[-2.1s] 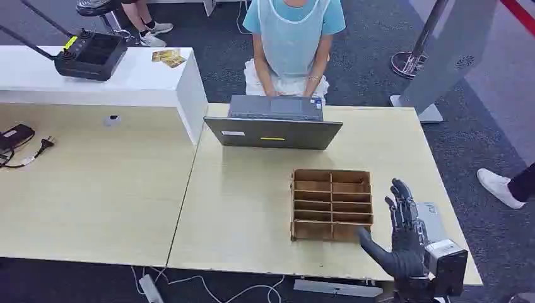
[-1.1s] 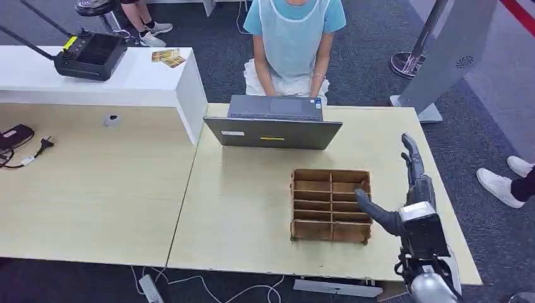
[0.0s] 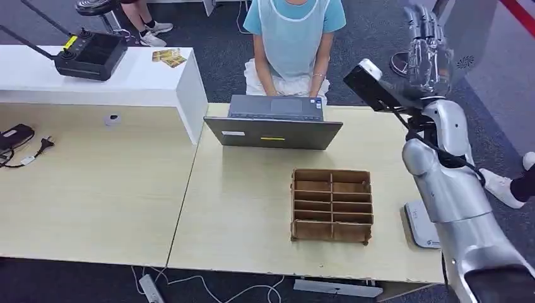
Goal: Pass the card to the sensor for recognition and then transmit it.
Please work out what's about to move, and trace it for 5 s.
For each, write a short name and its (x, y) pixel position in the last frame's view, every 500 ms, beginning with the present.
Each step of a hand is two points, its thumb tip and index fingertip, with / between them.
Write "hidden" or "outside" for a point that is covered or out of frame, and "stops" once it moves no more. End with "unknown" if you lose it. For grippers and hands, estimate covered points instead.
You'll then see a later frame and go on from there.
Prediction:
yellow printed card: hidden hidden hidden hidden hidden hidden hidden (386, 47) (385, 43) (395, 42) (435, 44)
robot hand: (373, 74)/(406, 8) (369, 72)/(403, 9) (378, 59)/(408, 0) (376, 61)/(401, 7) (374, 63)/(395, 14) (376, 64)/(389, 23) (380, 59)/(384, 37) (382, 53)/(385, 39) (386, 46)/(392, 34) (403, 39)/(411, 30) (446, 38)/(454, 29)
human hand on the right: (307, 100)/(306, 109) (307, 100)/(306, 109) (307, 100)/(306, 109) (336, 80)/(340, 88) (366, 60)/(374, 67) (379, 50)/(389, 56) (377, 46)/(387, 51) (376, 39)/(386, 42) (376, 35)/(385, 35) (356, 54)/(365, 54) (315, 91)/(321, 99)

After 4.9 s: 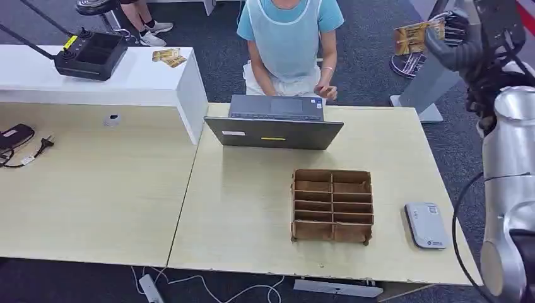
yellow printed card: (420, 38) (495, 68) (514, 121) (510, 146) (506, 172) (492, 185) (476, 196) (460, 206) (451, 217) (443, 223) (439, 226)
robot hand: (430, 32)/(438, 23) (511, 62)/(518, 54) (531, 116)/(534, 112) (524, 141)/(529, 137) (518, 166)/(524, 161) (503, 180)/(510, 174) (487, 191)/(494, 185) (470, 203)/(478, 196) (460, 214)/(467, 207) (451, 219)/(458, 213) (447, 222)/(454, 216)
human hand on the right: (318, 89)/(327, 97) (300, 100)/(298, 107) stops

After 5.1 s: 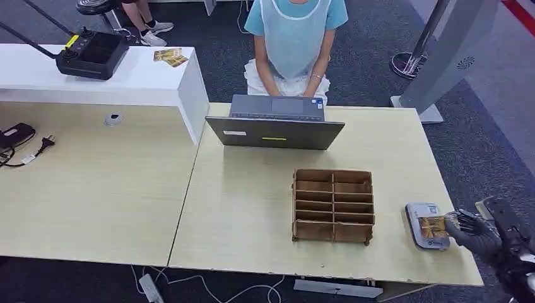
yellow printed card: (438, 226) (442, 227) (444, 227) (443, 226) (443, 221) (445, 203) (448, 158) (446, 109) (440, 73) hidden hidden
robot hand: (446, 223)/(453, 216) (451, 223)/(456, 217) (453, 225)/(459, 218) (451, 222)/(457, 216) (450, 217)/(457, 212) (453, 200)/(459, 194) (455, 154)/(461, 148) (450, 108)/(456, 100) (439, 76)/(442, 65) (415, 72)/(417, 60) (394, 74)/(395, 62)

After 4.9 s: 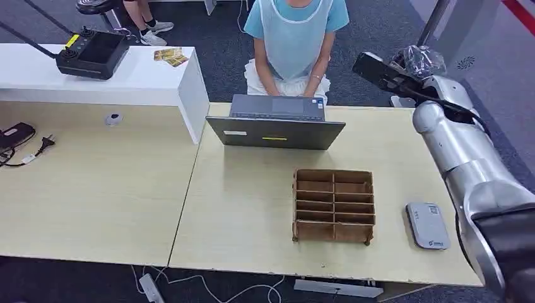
yellow printed card: hidden hidden hidden hidden hidden hidden (374, 75) (361, 102) (357, 108) stops
robot hand: (394, 74)/(395, 62) (394, 75)/(395, 62) (394, 76)/(394, 63) (393, 77)/(394, 64) (390, 79)/(397, 56) (388, 84)/(423, 37) (399, 117)/(448, 64) (416, 197)/(454, 136) (419, 227)/(447, 166) (419, 244)/(436, 186) (393, 244)/(423, 190)
human hand on the left: (283, 99)/(285, 107) (283, 99)/(285, 107) (283, 99)/(285, 107) (283, 99)/(285, 107) (283, 99)/(285, 107) (283, 99)/(285, 107) (285, 85)/(288, 92) (291, 15)/(301, 15) (292, 1)/(302, 0) (291, 1)/(301, 0) (287, 50)/(293, 54)
human hand on the right: (300, 100)/(298, 107) (309, 89)/(305, 97) (326, 80)/(322, 89) (375, 81)/(379, 93) (385, 81)/(390, 93) (381, 78)/(387, 89) (368, 74)/(377, 85) (358, 98)/(367, 106) (356, 103)/(365, 111) (355, 103)/(364, 111) (352, 102)/(361, 109)

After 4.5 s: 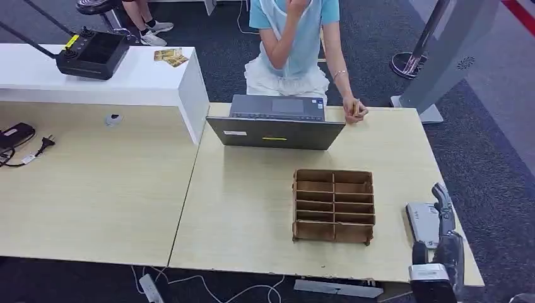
robot hand: (419, 244)/(436, 186) (393, 244)/(423, 190) (367, 244)/(410, 193) (366, 243)/(401, 194) (366, 243)/(391, 195) (364, 240)/(382, 200) (362, 236)/(372, 208) (359, 236)/(366, 210) (356, 239)/(364, 211) (354, 238)/(359, 213) (355, 239)/(359, 214)
human hand on the left: (291, 1)/(301, 0) (287, 50)/(293, 54) (283, 99)/(285, 107) stops

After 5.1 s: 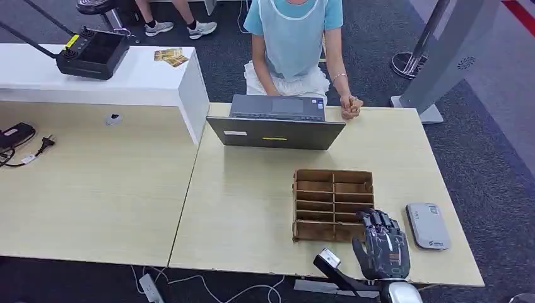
yellow printed card: hidden hidden hidden hidden hidden (350, 224) (349, 222) (347, 218) (349, 209) (353, 196) (360, 175)
robot hand: (355, 239)/(359, 214) (357, 238)/(361, 215) (358, 236)/(362, 215) (357, 232)/(362, 213) (354, 229)/(360, 214) (354, 228)/(356, 218) (353, 227)/(353, 218) (352, 224)/(351, 215) (357, 221)/(354, 208) (364, 210)/(360, 197) (372, 189)/(368, 176)

